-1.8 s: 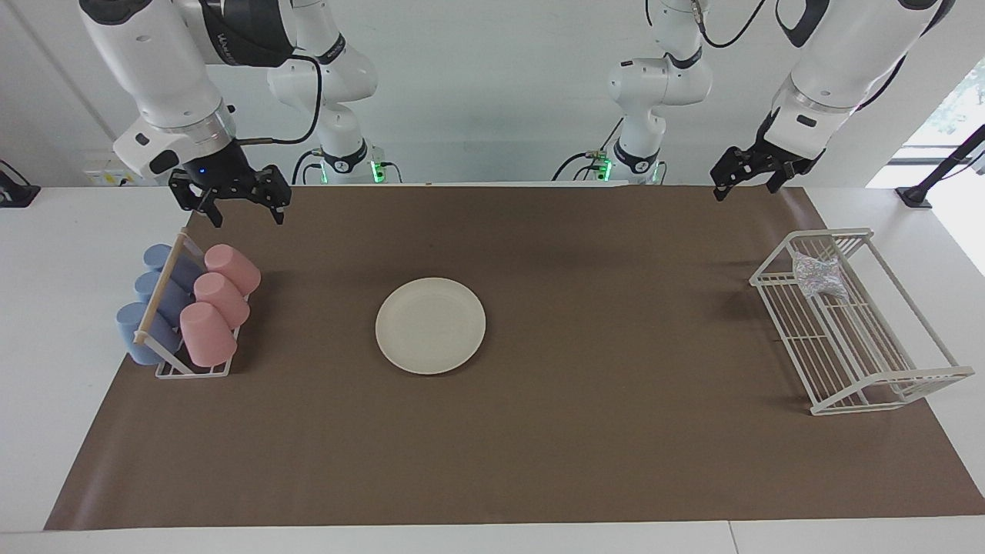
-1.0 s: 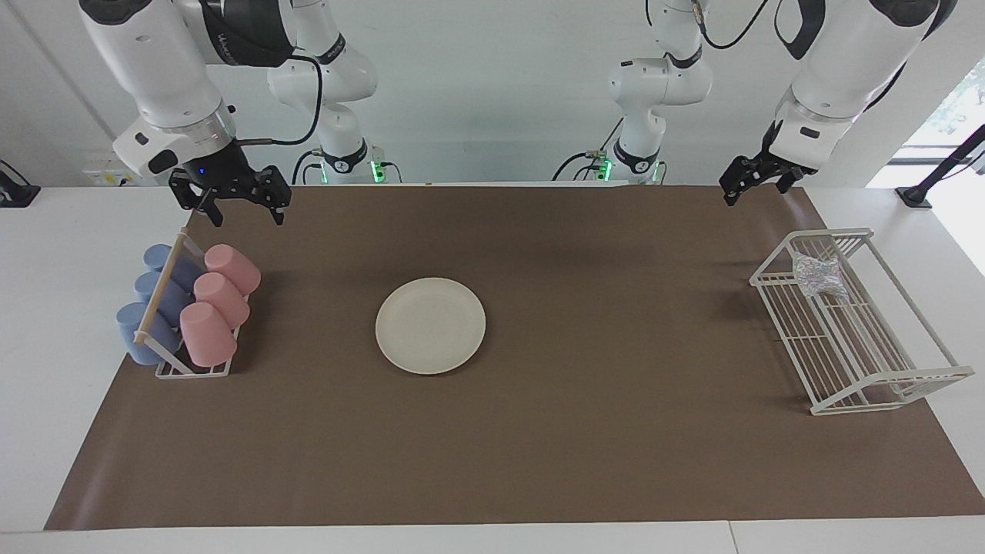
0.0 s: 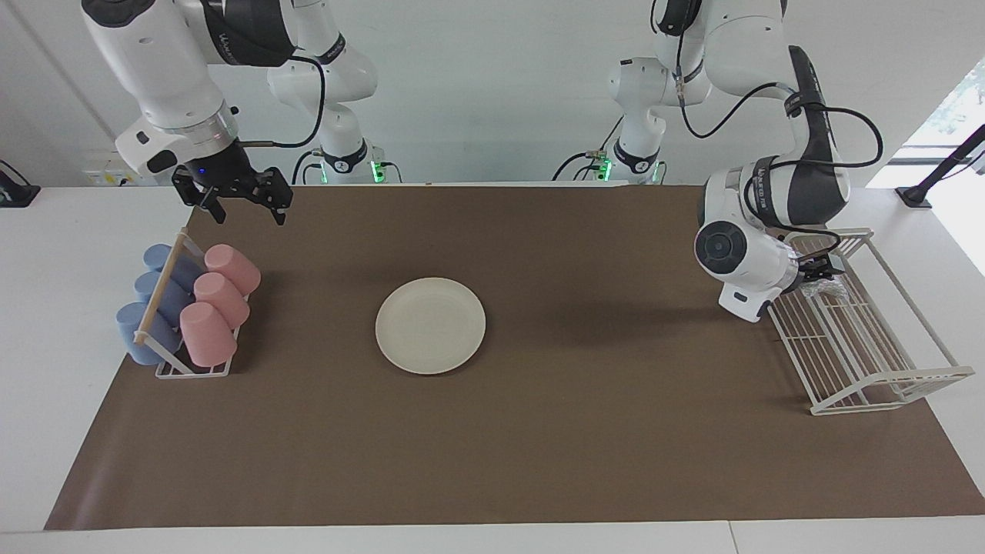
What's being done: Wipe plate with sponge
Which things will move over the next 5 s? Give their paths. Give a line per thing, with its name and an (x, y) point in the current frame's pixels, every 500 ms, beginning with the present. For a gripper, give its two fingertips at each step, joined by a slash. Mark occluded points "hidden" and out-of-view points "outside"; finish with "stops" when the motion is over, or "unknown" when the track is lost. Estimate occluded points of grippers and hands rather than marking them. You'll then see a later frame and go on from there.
silver mesh sponge: (820, 275) (822, 277) (825, 278) (822, 281) (761, 253) (692, 228) (615, 214) (564, 201) (552, 198) stops
robot's left gripper: (779, 288)/(830, 273) (785, 282)/(835, 266) (800, 277)/(824, 269) (807, 274)/(809, 273) (759, 247)/(761, 246) (707, 216)/(708, 216) (635, 202)/(635, 202) (576, 189)/(576, 189) stops
robot's right gripper: (224, 220)/(279, 221) (231, 215)/(283, 223) (261, 201)/(304, 218) (282, 193)/(316, 217) (327, 181)/(350, 213) (397, 171)/(409, 206) (487, 160)/(491, 193) (539, 161)/(542, 191) (536, 182)/(538, 210) (542, 191)/(543, 205) (544, 198)/(544, 201)

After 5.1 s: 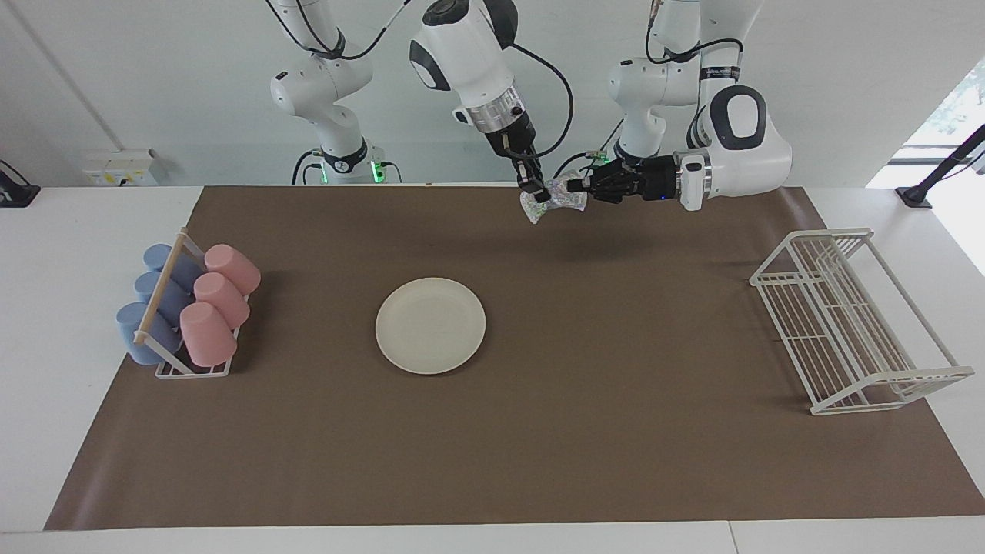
silver mesh sponge: (552, 198) (528, 223) (483, 266) (456, 301) (426, 318) (431, 318) (444, 312) (425, 319) (440, 313) (460, 307) (503, 285)
robot's left gripper: (571, 186)/(571, 188) (576, 181)/(581, 196) (606, 189)/(624, 204) (640, 204)/(668, 213) (658, 209)/(692, 214) (659, 209)/(693, 214) (659, 209)/(693, 215) (659, 210)/(693, 215) (653, 211)/(688, 216) (651, 212)/(686, 216) (646, 212)/(678, 215)
robot's right gripper: (544, 198)/(544, 201) (533, 210)/(534, 212) (472, 276)/(474, 278) (443, 307)/(445, 309) (419, 324)/(421, 326) (410, 327)/(412, 329) (444, 313)/(446, 316) (402, 331)/(404, 333) (433, 319)/(435, 321) (447, 313)/(449, 315) (491, 291)/(492, 293)

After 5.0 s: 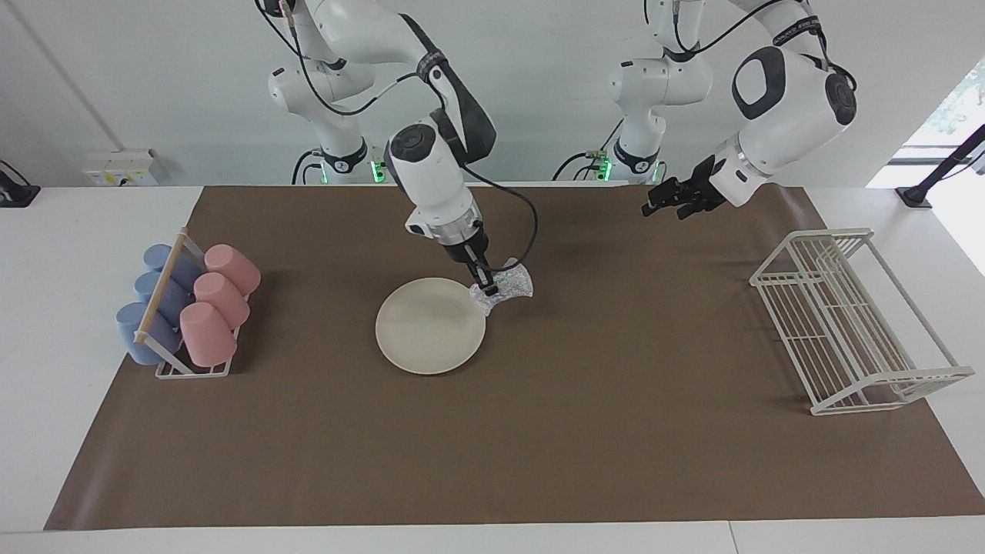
silver mesh sponge: (502, 286) (545, 244) (562, 228) (563, 226) (562, 227) (561, 229) (568, 232) (608, 250) (696, 251) (791, 251) (838, 267)
robot's left gripper: (646, 212)/(678, 215) (626, 201)/(642, 209) (609, 211)/(615, 217) (590, 218)/(597, 223) (579, 224)/(583, 227) (575, 228)/(575, 228) (577, 228)/(578, 228) (621, 247)/(621, 247) (689, 249)/(691, 247) (792, 240)/(795, 238) (846, 257)/(848, 255)
robot's right gripper: (491, 291)/(492, 294) (534, 245)/(535, 248) (552, 231)/(553, 234) (554, 228)/(555, 231) (552, 230)/(553, 233) (551, 231)/(552, 234) (528, 231)/(537, 245) (442, 245)/(473, 272) (329, 263)/(373, 275) (227, 242)/(281, 241) (224, 234)/(280, 231)

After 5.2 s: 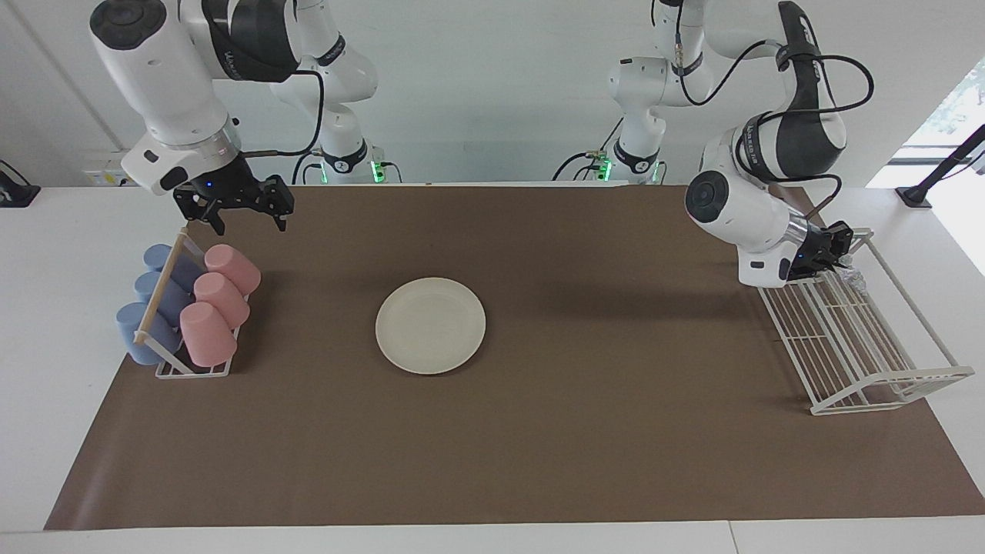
robot's left gripper: (839, 265)/(842, 263) (821, 275)/(823, 273) (822, 280)/(826, 276) (805, 291)/(838, 264) (800, 293)/(840, 261) (806, 290)/(846, 255) (798, 273)/(839, 238) (762, 223)/(802, 200) (726, 189)/(771, 179) (729, 190)/(776, 181) unknown
robot's right gripper: (224, 231)/(281, 228) (217, 214)/(274, 211) (204, 214)/(260, 212) stops

